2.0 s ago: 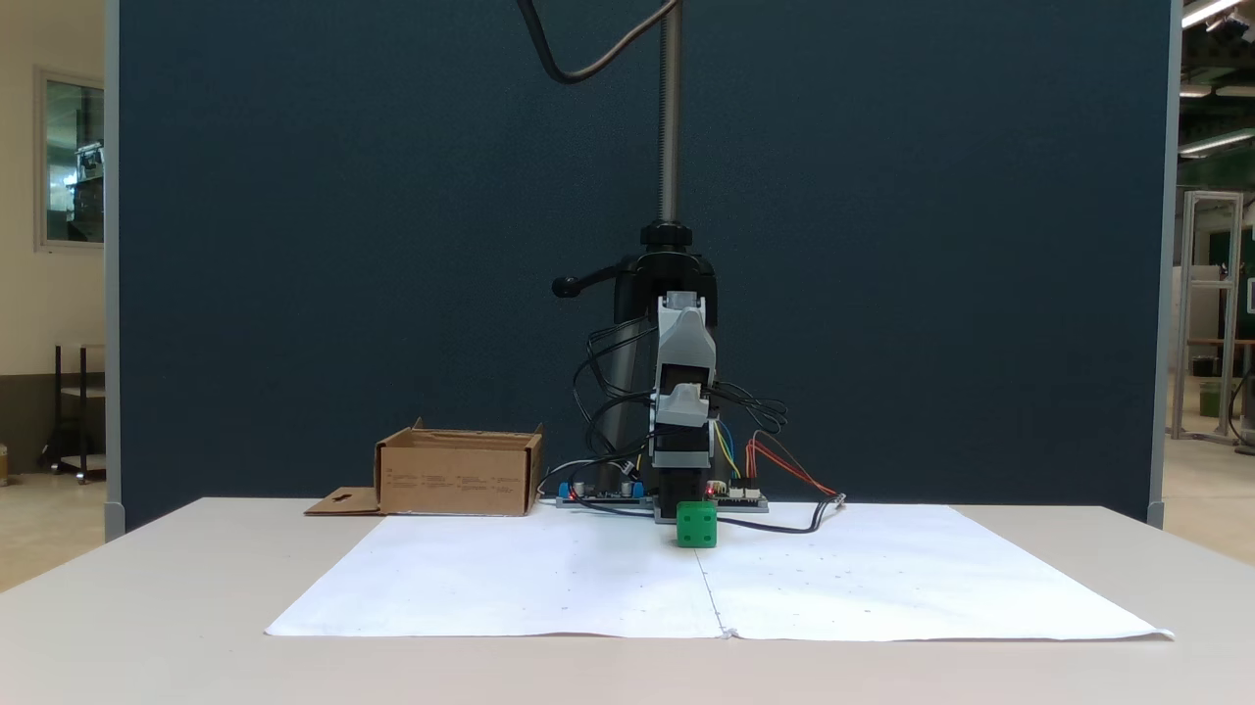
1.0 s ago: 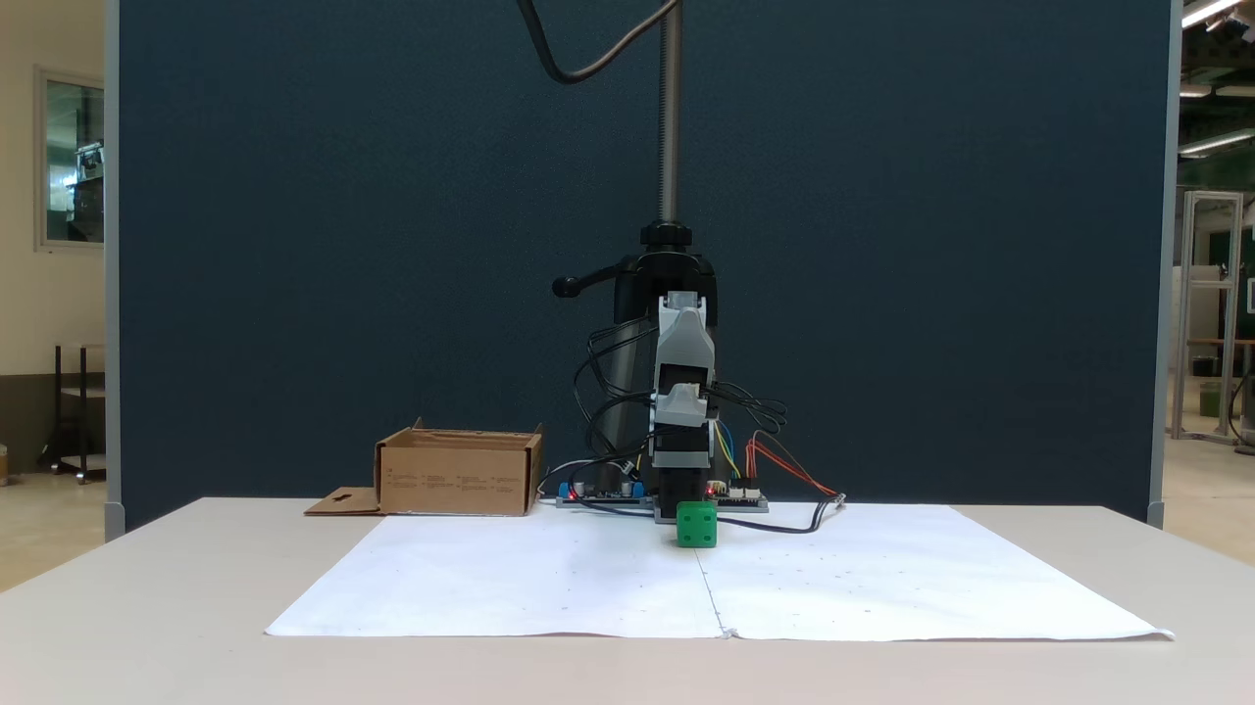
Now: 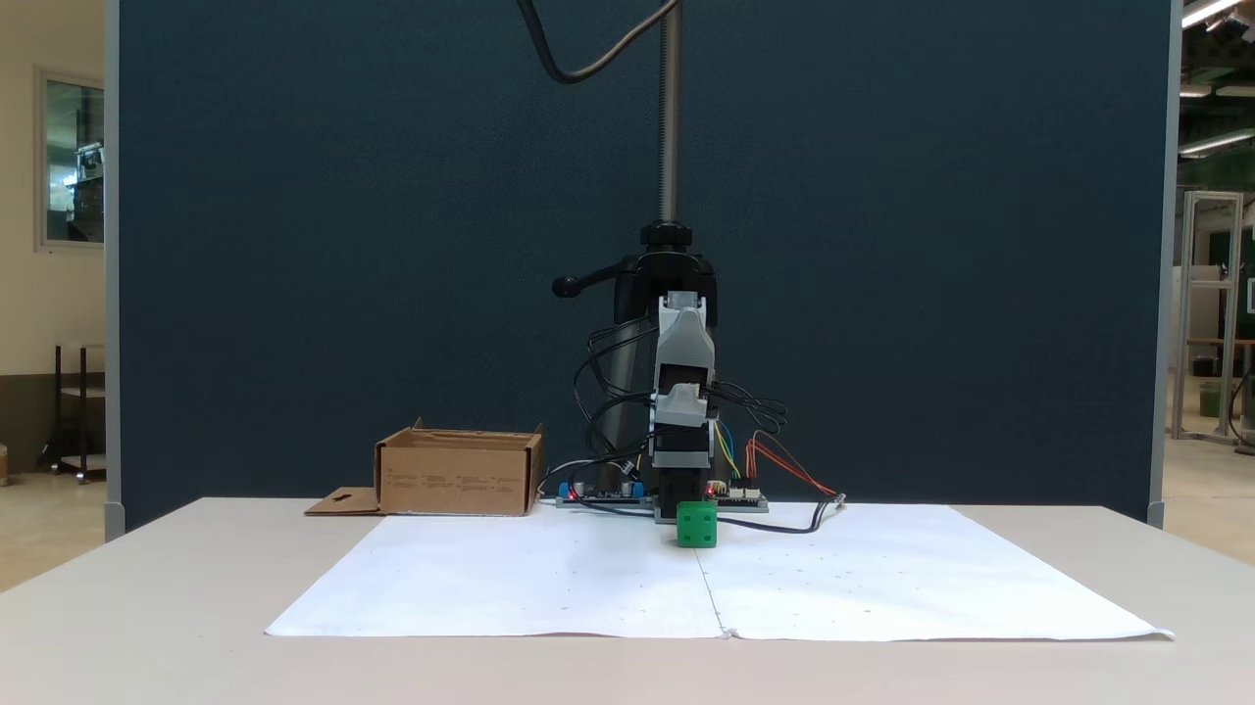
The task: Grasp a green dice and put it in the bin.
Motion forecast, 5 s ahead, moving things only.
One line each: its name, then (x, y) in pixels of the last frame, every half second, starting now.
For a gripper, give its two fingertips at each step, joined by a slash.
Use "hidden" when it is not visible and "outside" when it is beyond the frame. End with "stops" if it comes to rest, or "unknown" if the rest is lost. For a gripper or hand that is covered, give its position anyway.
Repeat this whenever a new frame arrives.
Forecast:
grey robot gripper: (688, 313)/(686, 388) (696, 343)/(692, 408) (703, 374)/(697, 428) (703, 396)/(697, 437) (690, 407)/(689, 428) (684, 430)/(687, 439) (686, 457)/(689, 463) (688, 482)/(691, 488) (690, 502)/(692, 508) (690, 509)/(692, 515) (689, 520)/(692, 522)

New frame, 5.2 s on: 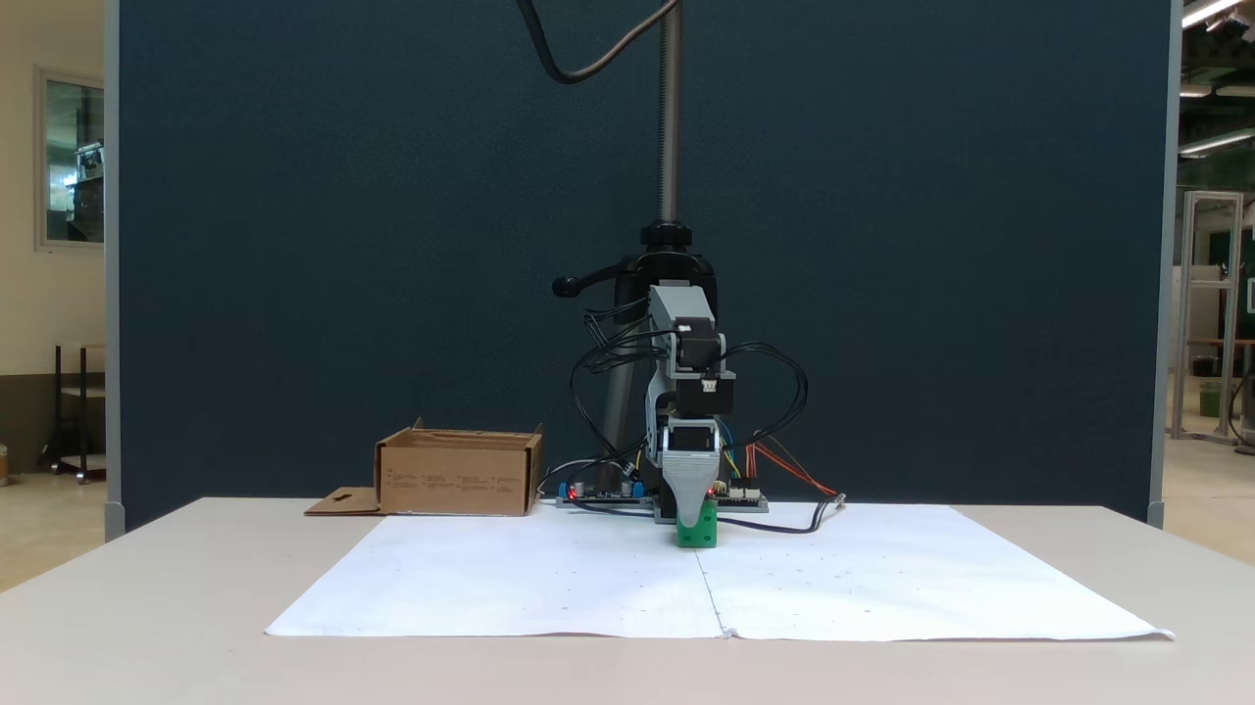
green dice: (696, 525) (696, 525) (695, 523) (692, 513) (689, 503) (604, 417) (491, 399) (467, 435) hidden hidden hidden
grey robot gripper: (688, 525)/(692, 525) (688, 533)/(692, 531) (689, 539)/(691, 535) (684, 531)/(687, 527) (679, 523)/(683, 519) (582, 432)/(605, 440) (458, 405)/(505, 418) (438, 441)/(486, 448) (398, 396)/(448, 423) (434, 315)/(480, 371) (608, 274)/(628, 350)

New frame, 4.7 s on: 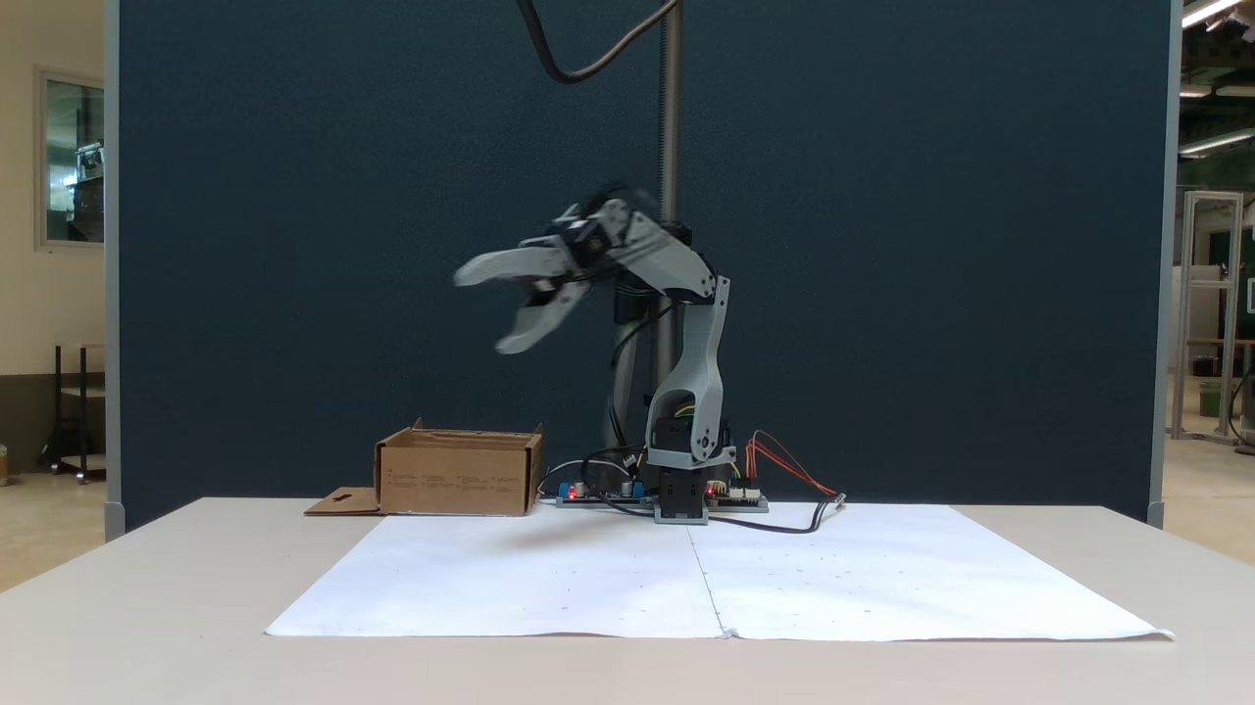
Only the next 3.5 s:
grey robot gripper: (457, 280)/(500, 349) (708, 270)/(714, 351) (692, 249)/(694, 333) (691, 302)/(694, 390) (689, 365)/(690, 449) (684, 396)/(688, 485) (685, 394)/(686, 478) (688, 343)/(686, 425)

